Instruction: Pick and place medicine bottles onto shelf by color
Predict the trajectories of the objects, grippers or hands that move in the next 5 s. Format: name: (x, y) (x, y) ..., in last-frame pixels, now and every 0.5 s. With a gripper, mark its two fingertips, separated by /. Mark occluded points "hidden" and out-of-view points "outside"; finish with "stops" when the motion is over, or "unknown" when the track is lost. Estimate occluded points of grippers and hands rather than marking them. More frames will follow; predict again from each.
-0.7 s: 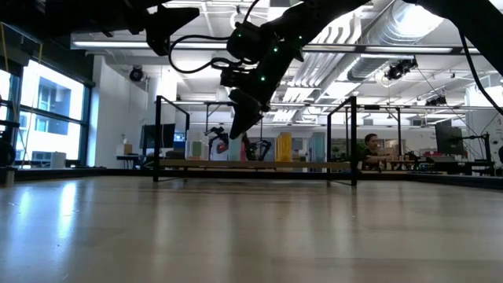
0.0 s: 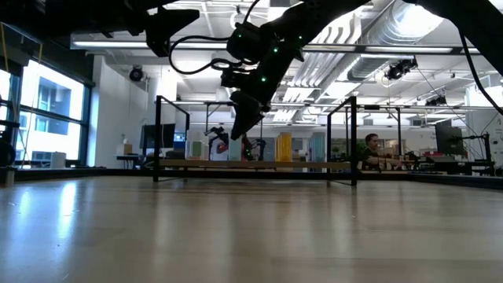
robot's left gripper: (199, 13)/outside (199, 13)/outside (199, 13)/outside (183, 9)/outside outside (135, 18)/outside (110, 25)/(86, 4) (110, 50)/(86, 35) (125, 56)/(113, 47) (129, 59)/(118, 53) (129, 59)/(119, 53)
robot's right gripper: (233, 138)/(237, 137) (230, 126)/(234, 126) (244, 104)/(247, 108) (270, 69)/(269, 77) (331, 16)/(326, 31) outside/(382, 18) outside/(414, 16) (432, 50)/(413, 64) (423, 55)/(406, 64) stops

